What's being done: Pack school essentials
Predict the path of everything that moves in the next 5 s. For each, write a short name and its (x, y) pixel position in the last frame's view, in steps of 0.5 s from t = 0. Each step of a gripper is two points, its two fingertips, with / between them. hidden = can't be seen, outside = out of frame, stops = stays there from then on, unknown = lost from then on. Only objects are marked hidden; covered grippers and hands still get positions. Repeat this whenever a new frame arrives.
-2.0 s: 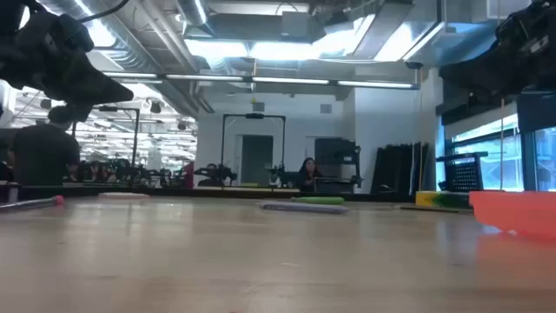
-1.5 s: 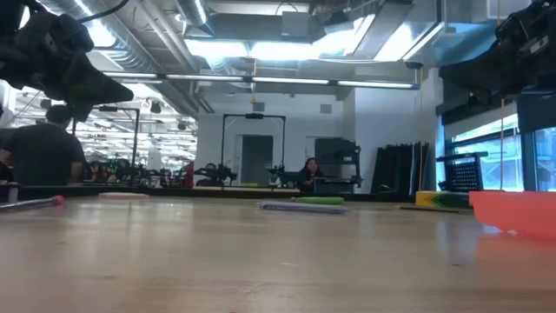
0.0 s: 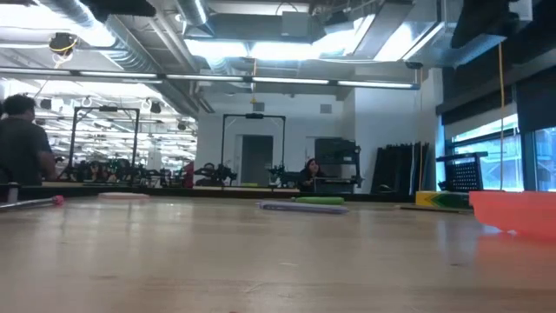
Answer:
thin wooden pencil: (465, 210) (465, 210) (465, 210) (465, 210) (465, 210) (469, 210) (470, 210) (470, 210) (464, 198) (459, 150) (469, 85)
robot's left gripper: (160, 16)/(160, 16) (178, 47)/(178, 47) (179, 50)/(179, 50) (185, 40)/(185, 40) (196, 35)/(196, 34) (199, 36)/(199, 36) (201, 32)/(201, 32) (201, 32)/(201, 32) (201, 32)/(201, 32) (202, 25)/(201, 24) (229, 8)/(229, 7)
robot's right gripper: (457, 47)/(457, 47) (469, 49)/(473, 54) (448, 69)/(464, 79) (478, 130)/(495, 136) (500, 186)/(516, 190) (501, 211)/(517, 215) (510, 223)/(524, 224) (521, 224)/(524, 225) (504, 208)/(506, 209) (487, 151)/(488, 152) (532, 69)/(529, 73)

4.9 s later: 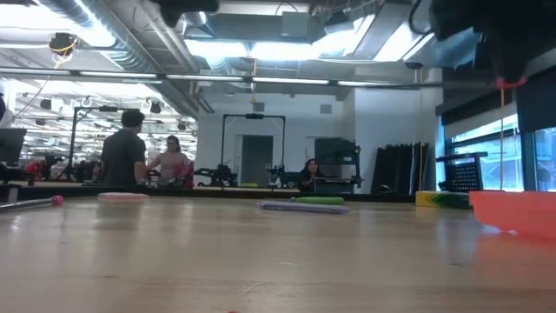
thin wooden pencil: (469, 85) hidden hidden hidden hidden hidden hidden (543, 164) hidden hidden hidden
translucent pencil box with orange lid: (534, 215) (534, 215) (534, 215) (534, 215) (529, 215) (519, 214) (510, 212) (502, 213) stops
robot's left gripper: (222, 8)/(222, 7) (266, 11)/(266, 10) (273, 5)/(273, 4) outside outside outside outside outside stops
robot's right gripper: (518, 81)/(516, 85) outside outside outside outside outside outside outside outside outside outside

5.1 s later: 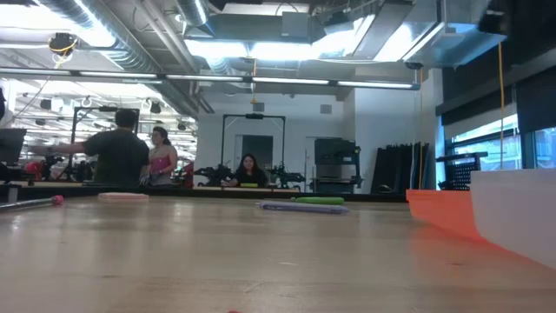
robot's left gripper: (264, 1)/(263, 0) (258, 0)/outside (224, 27)/(224, 26) (221, 32)/(221, 32) (221, 38)/(221, 37) (219, 44)/(219, 43) stops
robot's right gripper: (526, 24)/(512, 42) (397, 49)/(397, 57) (354, 75)/(355, 80) (328, 125)/(330, 128) (332, 141)/(331, 142) (329, 183)/(329, 182) (323, 192)/(323, 191) (323, 190)/(324, 189) (322, 190)/(323, 189) (324, 203)/(325, 202) (326, 205)/(326, 204)

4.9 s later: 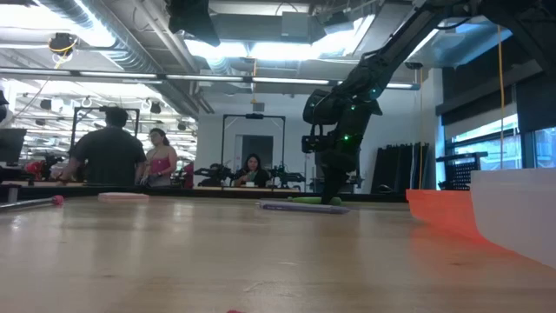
green-handled scissors: (311, 200) (311, 200) (310, 190) (309, 183) (325, 135) (363, 68) (421, 29) hidden hidden hidden hidden
robot's left gripper: (218, 46)/(218, 46) (218, 46)/(218, 46) (218, 46)/(218, 46) (217, 46)/(217, 46) (216, 46)/(216, 45) (219, 35)/(219, 34) outside outside outside outside outside
robot's right gripper: (326, 205)/(326, 204) (325, 203)/(325, 202) (323, 188)/(324, 188) (320, 180)/(321, 181) (342, 126)/(342, 128) (390, 48)/(389, 52) outside outside outside outside outside

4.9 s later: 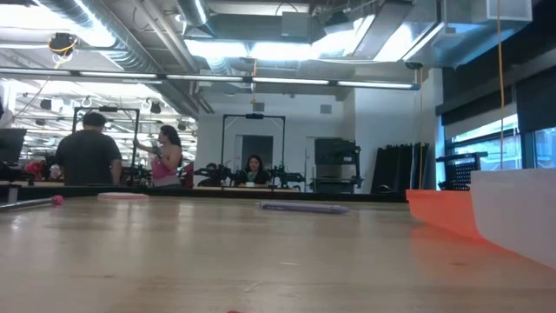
translucent pencil box with orange lid: (502, 213) (500, 216) (498, 217) (498, 218) (498, 218) (498, 218) (498, 218) (498, 218) (498, 218) (492, 218) (479, 216)
robot's right gripper: outside outside outside outside outside outside outside outside (483, 195)/(478, 197) (450, 205)/(444, 205) (413, 201)/(409, 200)

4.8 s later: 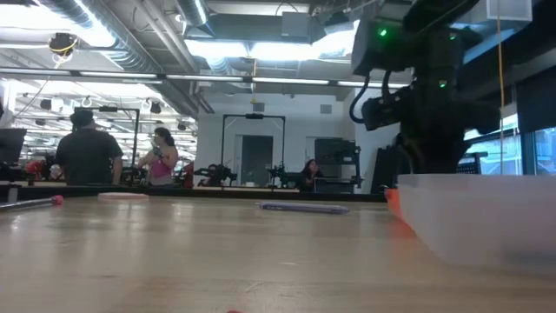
translucent pencil box with orange lid: (482, 218) (474, 214) (466, 210) stops
purple pen: (303, 208) (303, 208) (303, 208) (303, 208) (303, 208) (303, 208) (302, 207) (300, 207) (300, 191) (318, 143) (401, 82)
robot's right gripper: (425, 203)/(421, 202) (401, 195)/(399, 194) (326, 94)/(325, 100) (309, 127)/(309, 132) (298, 180)/(303, 182) (287, 206)/(294, 208) (289, 210)/(294, 211) (290, 210)/(291, 210) (291, 203)/(293, 204) (296, 140)/(297, 142) (385, 77)/(386, 82)

